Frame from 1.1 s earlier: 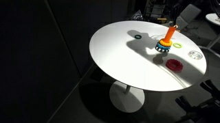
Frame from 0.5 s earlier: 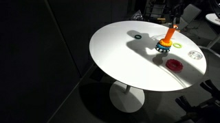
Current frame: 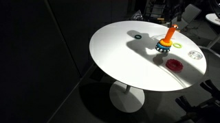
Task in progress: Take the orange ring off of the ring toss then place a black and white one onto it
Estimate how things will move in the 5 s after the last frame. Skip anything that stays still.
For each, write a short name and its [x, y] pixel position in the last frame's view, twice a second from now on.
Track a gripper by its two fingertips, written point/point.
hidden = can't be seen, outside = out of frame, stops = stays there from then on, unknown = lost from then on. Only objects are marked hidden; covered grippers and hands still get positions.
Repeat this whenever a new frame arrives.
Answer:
small black and white ring: [174, 26] [174, 26] [174, 26] [173, 26] [173, 26] [173, 27] [172, 28] [169, 34] [166, 41] stops
gripper: [180, 21]/[170, 27] [178, 22]/[169, 27] [174, 22]/[165, 27] [172, 23]/[163, 27] [174, 22]/[165, 26] [172, 24]/[164, 29] [171, 26]/[163, 30] [172, 25]/[164, 30] [175, 24]/[167, 29] [181, 21]/[173, 25] [192, 16]/[182, 21]

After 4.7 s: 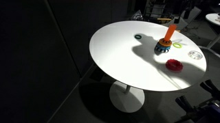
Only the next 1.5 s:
gripper: [186, 19]/[177, 23] [198, 13]/[187, 18] [209, 5]/[197, 9] [213, 2]/[200, 6]

